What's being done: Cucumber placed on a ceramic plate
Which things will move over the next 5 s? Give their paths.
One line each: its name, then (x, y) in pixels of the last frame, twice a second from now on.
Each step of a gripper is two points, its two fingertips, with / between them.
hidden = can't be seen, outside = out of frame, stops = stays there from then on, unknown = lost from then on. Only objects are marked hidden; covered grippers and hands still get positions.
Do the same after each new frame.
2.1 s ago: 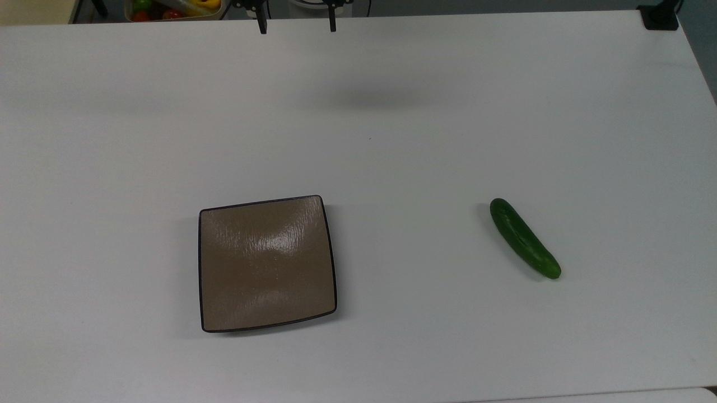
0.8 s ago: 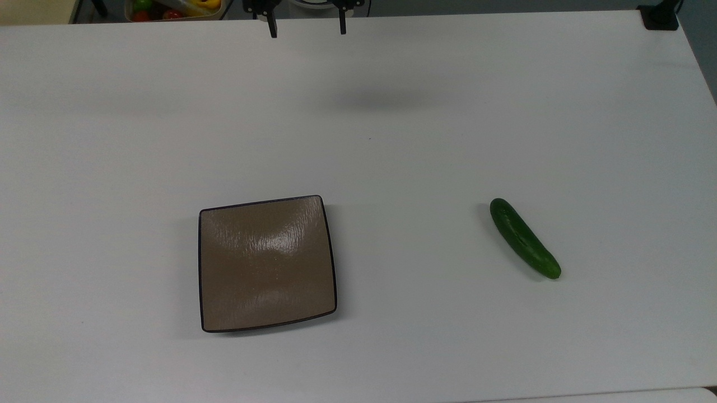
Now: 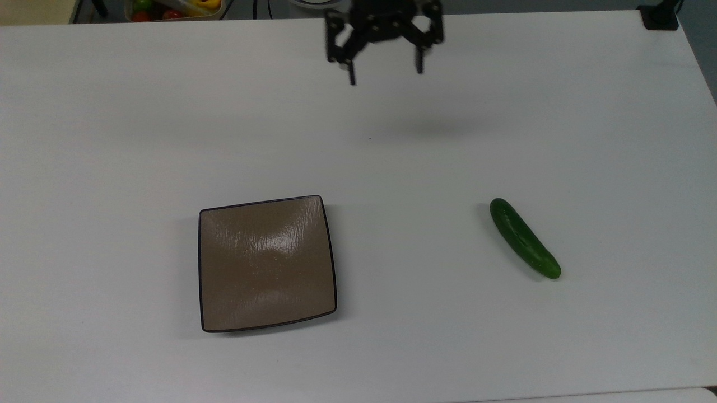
green cucumber: (523, 240) (523, 240) (523, 240) (523, 240) (523, 240) (525, 240) (529, 240) (538, 236) (537, 207) (491, 134) (424, 66)
gripper: (354, 81)/(415, 71) (436, 134)/(496, 118) (483, 174)/(539, 158) (502, 212)/(552, 197) (503, 236)/(549, 222) (497, 246)/(540, 232) (508, 246)/(537, 236) (519, 243)/(538, 236) (522, 212)/(545, 208) (473, 131)/(500, 129) (409, 61)/(435, 57)

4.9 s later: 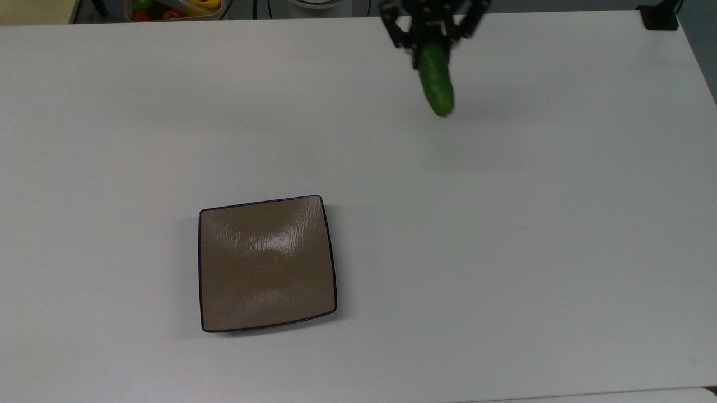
green cucumber: (432, 68) (365, 50) (296, 96) (262, 175) (254, 226) (255, 250) (258, 257) stops
gripper: (417, 66)/(444, 63) (350, 40)/(376, 35) (276, 94)/(303, 90) (251, 182)/(277, 180) (240, 236)/(264, 235) (238, 252)/(272, 251) (226, 247)/(282, 244) (235, 171)/(296, 164) (240, 53)/(302, 52) outside outside

